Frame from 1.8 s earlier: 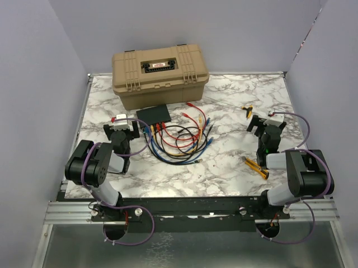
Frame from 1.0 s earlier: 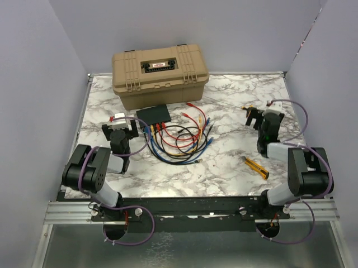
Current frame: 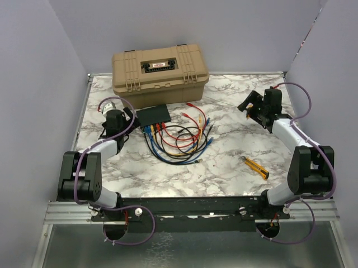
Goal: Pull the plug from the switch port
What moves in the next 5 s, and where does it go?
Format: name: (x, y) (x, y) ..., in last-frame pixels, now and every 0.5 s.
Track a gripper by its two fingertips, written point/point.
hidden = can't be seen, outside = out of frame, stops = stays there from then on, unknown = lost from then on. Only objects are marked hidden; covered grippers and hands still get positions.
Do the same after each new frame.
black network switch: (153, 116) (153, 116) (153, 116) (156, 115) (160, 115) (168, 124) (170, 132) (170, 135) (169, 136) (166, 142) (166, 143)
red ethernet cable: (187, 123) (187, 123) (187, 123) (189, 122) (191, 121) (199, 122) (202, 127) (202, 130) (202, 130) (199, 121) (195, 119)
bundle of multicolored ethernet cables: (180, 142) (180, 142) (180, 142) (183, 142) (186, 142) (198, 145) (203, 150) (204, 152) (205, 152) (209, 147) (210, 145)
robot's left gripper: (123, 128)/(136, 118) (134, 125)/(141, 117) (138, 123)/(143, 117) (144, 124)/(147, 121) (147, 124)/(149, 122) (158, 134)/(160, 133) (155, 142)/(165, 140) (153, 128)/(164, 128) (156, 134)/(164, 134) (154, 146)/(159, 145) (154, 150)/(162, 148)
robot's right gripper: (240, 107)/(254, 117) (199, 105)/(211, 112) (178, 110)/(187, 116) (175, 110)/(181, 115) (175, 117)/(177, 118) (183, 120)/(185, 121) (182, 134)/(191, 137) (182, 134)/(191, 139) (180, 134)/(185, 138) (173, 132)/(178, 136) (170, 131)/(178, 136)

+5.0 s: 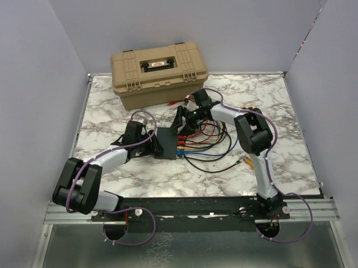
black network switch: (166, 143) (167, 144) (168, 147) (170, 151) (171, 153) stops
red ethernet cable: (195, 119) (195, 121) (196, 124) (197, 127) (197, 128) stops
robot's left gripper: (154, 150)/(162, 148) (156, 150)/(164, 148) (161, 158)/(166, 156) (152, 152)/(165, 150) (137, 139)/(155, 135) (135, 140)/(154, 135) (144, 146)/(161, 141) (152, 147)/(165, 142) (155, 150)/(166, 145) stops
robot's right gripper: (170, 131)/(178, 136) (175, 136)/(184, 139) (179, 144)/(187, 147) (181, 136)/(194, 137) (195, 124)/(212, 122) (196, 122)/(212, 121) (185, 130)/(198, 132) (183, 135)/(193, 138) (183, 142)/(190, 144) stops

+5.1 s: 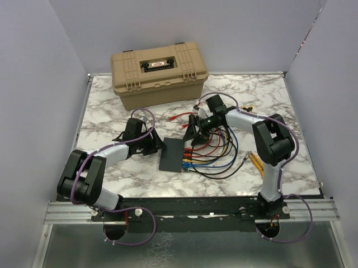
robot's left gripper: (158, 149)/(166, 145) (160, 150)/(167, 147) (161, 151)/(167, 148) (165, 149)/(169, 147) stops
robot's right gripper: (183, 141)/(191, 144) (186, 138)/(192, 142) (187, 142)/(193, 145) (188, 145)/(192, 148) (187, 145)/(193, 149) (189, 147)/(194, 150) stops

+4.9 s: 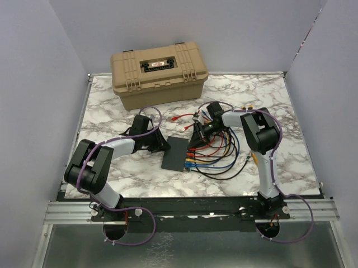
red ethernet cable: (197, 131) (197, 131) (197, 131) (197, 131) (197, 131) (198, 131) (198, 131) (200, 132) (203, 134) (206, 135) (206, 135)
robot's right gripper: (188, 148)/(189, 150) (188, 149)/(189, 149) (188, 149)/(189, 149) (189, 149)/(189, 150) (189, 150)/(190, 150) (190, 150)/(191, 150) (191, 149)/(192, 150) (192, 149)/(193, 149) (197, 151)/(198, 152) (198, 145)/(205, 145) (203, 146)/(210, 146)

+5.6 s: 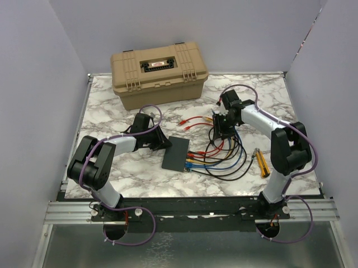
red ethernet cable: (206, 135) (206, 135) (205, 135) (204, 135) (204, 129) (203, 119) (205, 116) (207, 114) (210, 112) (220, 107) (234, 95)
robot's left gripper: (167, 148)/(170, 146) (166, 148)/(170, 146) (166, 148)/(170, 146) (167, 148)/(170, 146) (167, 148)/(170, 146) (166, 145)/(170, 144) (157, 145)/(166, 142) (150, 132)/(166, 127) (147, 129)/(163, 124) (146, 127)/(162, 123) (147, 122)/(164, 119)
robot's right gripper: (214, 139)/(222, 139) (220, 140)/(225, 141) (222, 141)/(225, 141) (223, 137)/(223, 137) (223, 128)/(223, 128) (222, 117)/(222, 117) (222, 113)/(222, 113) (225, 112)/(225, 112) (230, 112)/(230, 112) (233, 109)/(233, 109) (251, 92)/(252, 92)

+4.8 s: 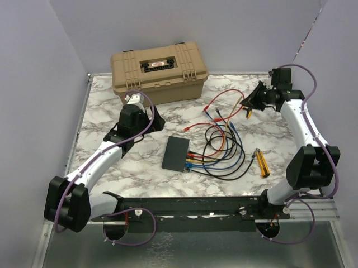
red ethernet cable: (226, 104) (245, 80) (256, 94) (261, 103) (260, 106) stops
robot's left gripper: (146, 123)/(163, 120) (148, 121)/(165, 118) (150, 119)/(167, 116) (153, 120)/(169, 117) (154, 121)/(170, 118) (154, 125)/(170, 121) (156, 132)/(171, 128) (156, 138)/(171, 133) (155, 145)/(169, 140) (155, 147)/(169, 142) (158, 146)/(170, 141)
robot's right gripper: (242, 104)/(242, 104) (260, 84)/(260, 85) (273, 94)/(273, 94) (272, 114)/(272, 114) (271, 113)/(276, 119) (272, 103)/(282, 114) (244, 117)/(256, 126) (224, 121)/(237, 126) (213, 126)/(224, 130) (198, 132)/(208, 135) (193, 136)/(202, 139)

